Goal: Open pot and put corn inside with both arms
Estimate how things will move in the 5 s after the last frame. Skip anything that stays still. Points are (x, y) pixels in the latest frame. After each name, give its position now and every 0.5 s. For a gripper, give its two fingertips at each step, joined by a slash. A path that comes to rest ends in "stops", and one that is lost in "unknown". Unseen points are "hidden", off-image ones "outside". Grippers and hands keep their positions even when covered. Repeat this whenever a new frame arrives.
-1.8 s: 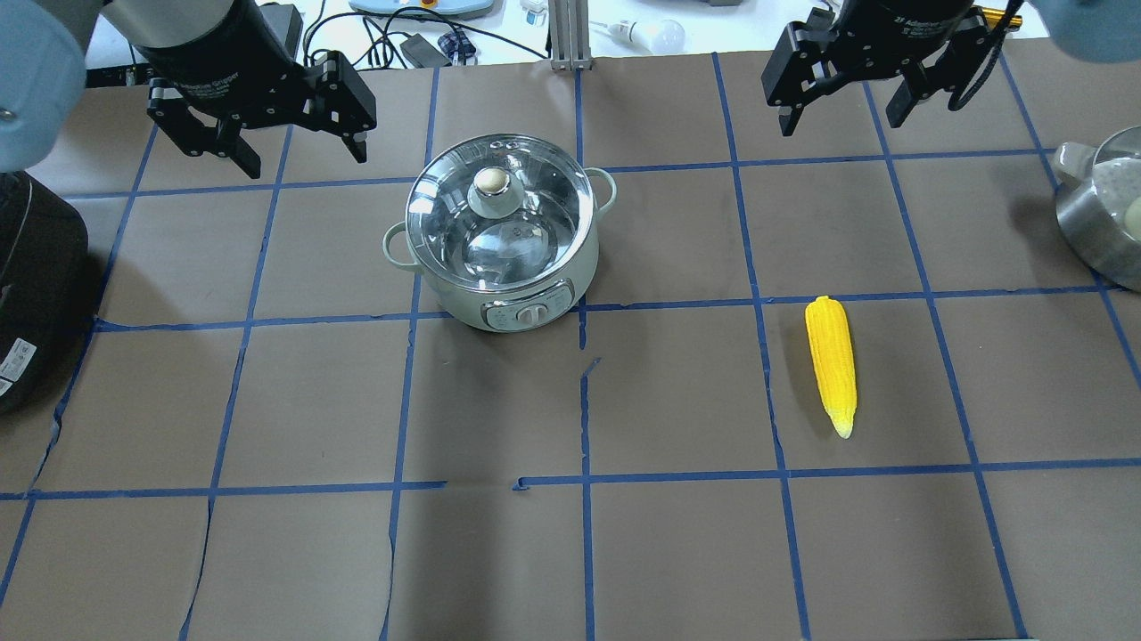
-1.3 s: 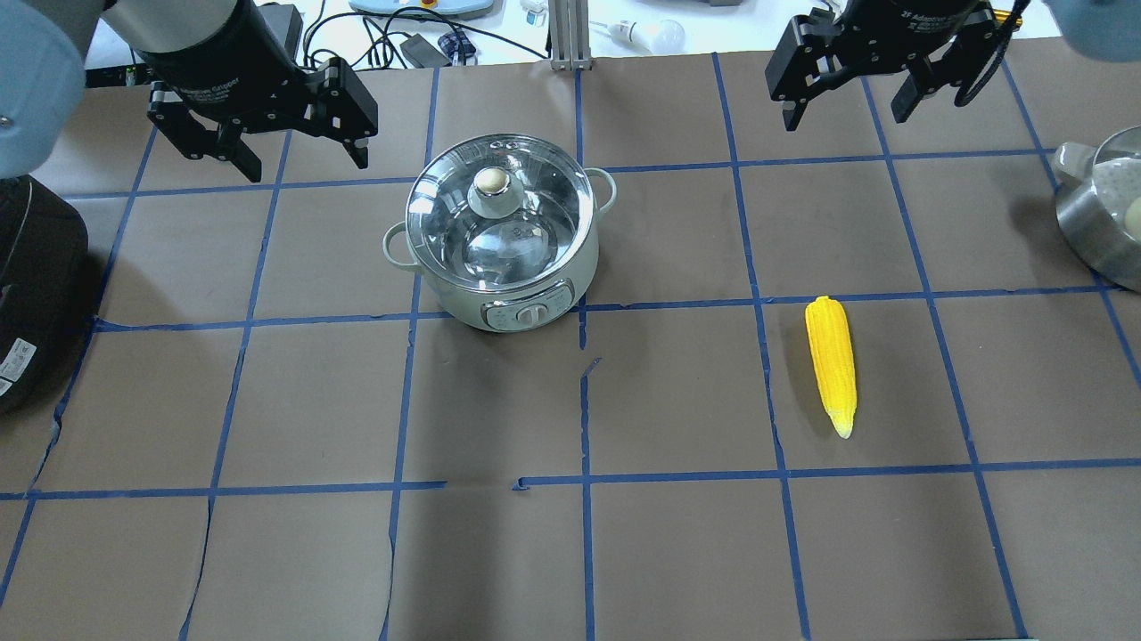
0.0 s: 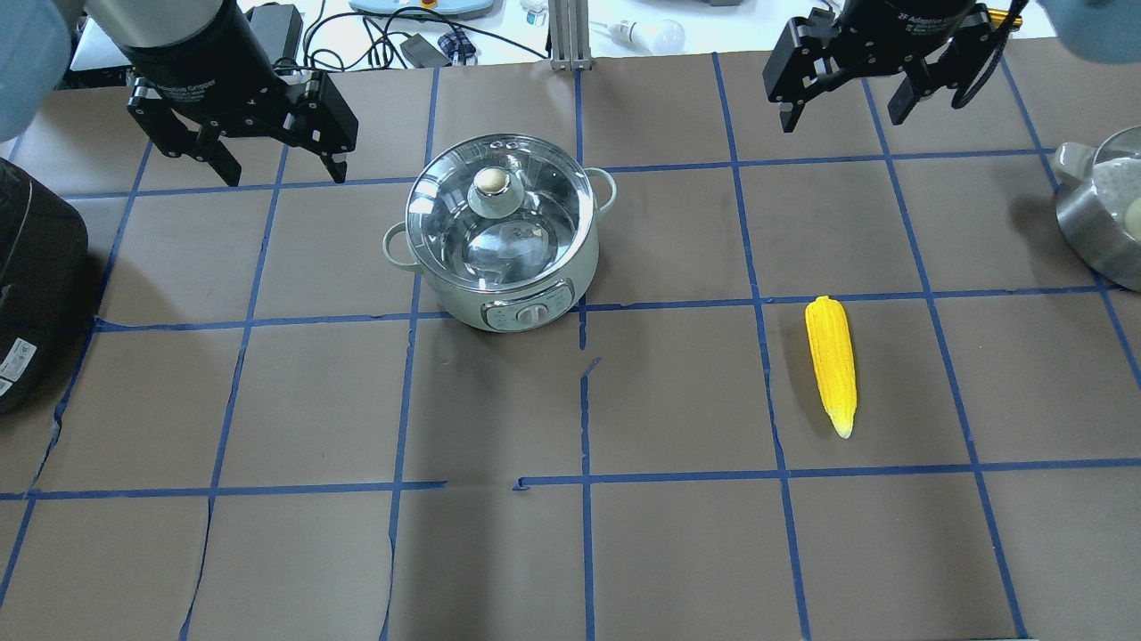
glass pot lid: (499, 212) (499, 212) (499, 212) (499, 212) (499, 212) (499, 212) (460, 196) (419, 179) (343, 197) (255, 253) (245, 290)
robot's left gripper: (241, 179)/(339, 175) (247, 174)/(343, 171) (302, 136)/(395, 131) (415, 151)/(494, 143) (449, 172)/(518, 163) (463, 187)/(521, 179) (475, 193)/(512, 188) (439, 157)/(478, 150) (302, 166)/(341, 161) (217, 236)/(251, 231) (207, 284)/(239, 280)
robot's right gripper: (789, 124)/(888, 117) (788, 124)/(887, 118) (790, 120)/(889, 114) (792, 105)/(893, 100) (783, 108)/(882, 103) (774, 108)/(870, 103) stops

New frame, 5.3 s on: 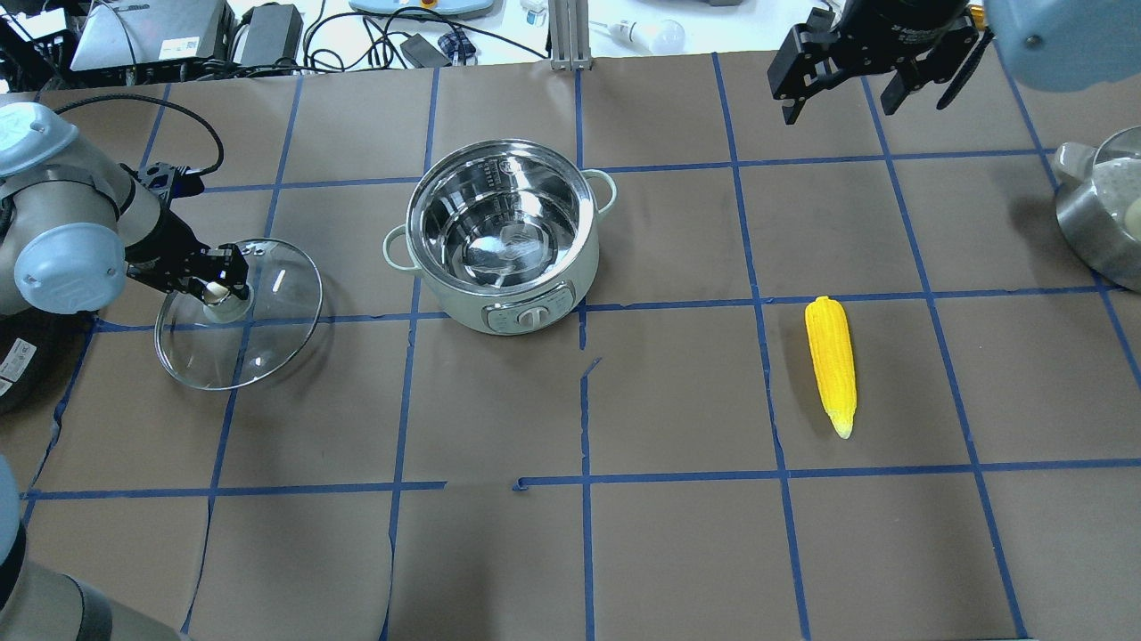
yellow corn cob: (831, 365) (831, 365) (831, 365) (831, 365) (826, 365) (831, 343) (831, 296) (789, 217) (701, 182) (608, 181) (518, 193)
robot's left gripper: (212, 297)/(244, 293) (211, 301)/(248, 296) (185, 268)/(248, 261) (206, 181)/(285, 172) (239, 141)/(336, 130) (239, 154)/(334, 151) stops
robot's right gripper: (791, 117)/(882, 109) (826, 192)/(907, 192) (804, 288)/(874, 291) (787, 344)/(852, 346) (798, 350)/(836, 351) (810, 345)/(833, 346) (815, 286)/(838, 286) (778, 215)/(782, 215) (684, 176)/(688, 176) (588, 168)/(592, 168) (517, 182)/(521, 183)

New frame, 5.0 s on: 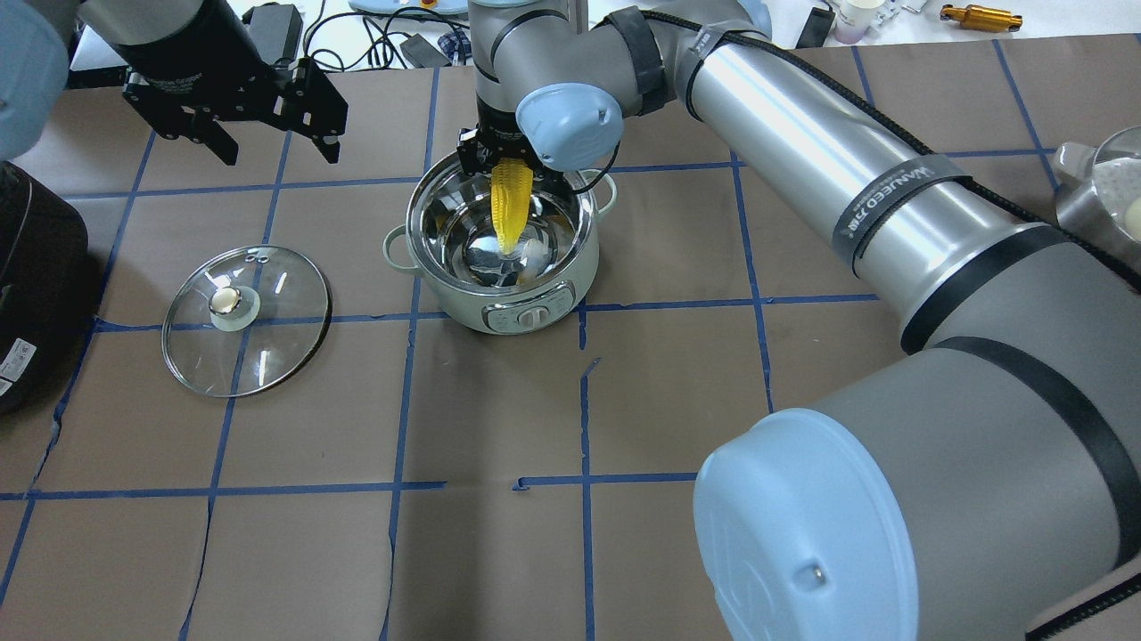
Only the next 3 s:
yellow corn cob: (510, 194) (496, 216) (497, 229) stops
robot's right gripper: (515, 185)/(519, 185) (490, 206)/(509, 206) (464, 200)/(524, 199) (485, 159)/(555, 156) (656, 85)/(738, 78) (788, 100)/(883, 95) (800, 108)/(898, 106)

